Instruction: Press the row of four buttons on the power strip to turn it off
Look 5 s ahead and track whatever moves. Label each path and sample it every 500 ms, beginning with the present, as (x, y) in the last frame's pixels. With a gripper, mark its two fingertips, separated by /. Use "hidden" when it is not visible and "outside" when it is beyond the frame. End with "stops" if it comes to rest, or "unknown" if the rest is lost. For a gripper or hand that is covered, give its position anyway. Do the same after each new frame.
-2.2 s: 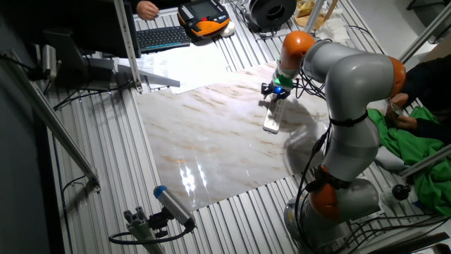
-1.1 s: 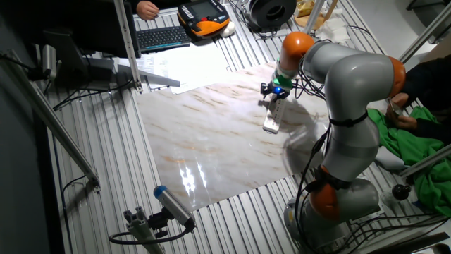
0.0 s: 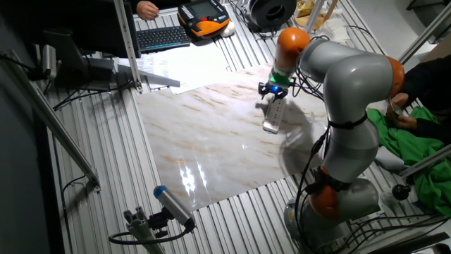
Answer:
gripper: (261, 98)/(271, 101) (261, 102)/(270, 104) (261, 104)/(271, 107) (261, 105)/(270, 107) (261, 104)/(270, 107) (261, 104)/(271, 106) (261, 104)/(271, 106) (261, 104)/(271, 106) (261, 105)/(271, 108) (260, 110)/(270, 112) (259, 112)/(269, 114)

